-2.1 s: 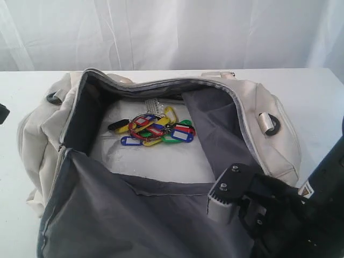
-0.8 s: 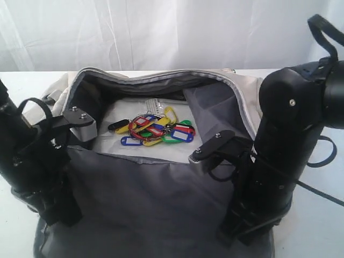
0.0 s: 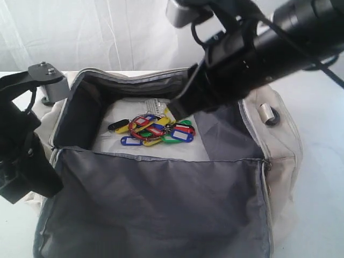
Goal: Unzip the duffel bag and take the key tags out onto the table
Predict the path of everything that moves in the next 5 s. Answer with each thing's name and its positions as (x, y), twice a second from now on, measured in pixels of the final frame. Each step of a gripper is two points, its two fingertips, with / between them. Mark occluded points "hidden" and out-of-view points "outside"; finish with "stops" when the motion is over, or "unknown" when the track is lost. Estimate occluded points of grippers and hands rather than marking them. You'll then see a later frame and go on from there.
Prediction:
bunch of coloured key tags: (154, 129) (154, 129) (155, 129) (169, 127) (158, 120) (161, 99) (187, 90) (292, 138) (329, 182) (327, 205) (325, 208)
robot's left gripper: (56, 191)/(57, 193) (3, 199)/(5, 200) outside/(0, 201) (1, 201)/(3, 202) (2, 199)/(4, 201) (3, 203)/(5, 204) (2, 205)/(4, 207) (3, 205)/(5, 206) (5, 202)/(7, 204) (6, 204)/(8, 206) (10, 206)/(12, 208)
robot's right gripper: (173, 109)/(185, 99) (135, 124)/(152, 103) (134, 144)/(147, 115) (151, 133)/(155, 125) (143, 111)/(148, 105) (138, 106)/(144, 100) (179, 59)/(186, 52) outside (334, 164)/(343, 158) (318, 180)/(326, 175) (300, 196)/(307, 192)

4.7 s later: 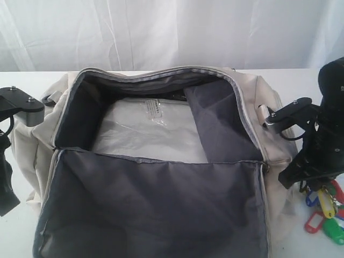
bunch of coloured key tags: (328, 209) (322, 208) (321, 204) stops
robot's left gripper: (7, 205)/(9, 206) (10, 207)/(12, 208) (11, 207)/(12, 208) (14, 203)/(16, 205) (34, 179)/(36, 180) (53, 150)/(55, 151) (53, 149)/(55, 151) outside outside outside outside
robot's right gripper: (312, 189)/(320, 185) (289, 197)/(303, 189) (277, 184)/(305, 174) (310, 144)/(326, 138) (333, 97)/(333, 97) stops

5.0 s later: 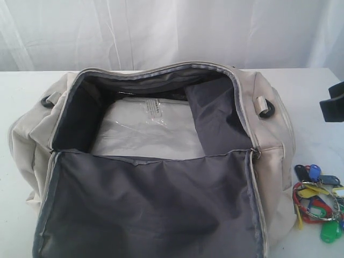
robot's right gripper: (333, 96)/(333, 96) (333, 96)/(333, 96) (333, 96)/(333, 96) (333, 96)/(333, 96) (333, 96)/(333, 96) (333, 96)/(333, 96) (333, 96)/(333, 96) (333, 96)/(333, 96) outside outside (343, 197)/(343, 197)

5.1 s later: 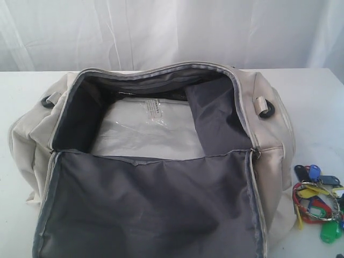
robot's right gripper: (343, 202)/(343, 202) outside outside outside outside outside outside outside outside outside outside

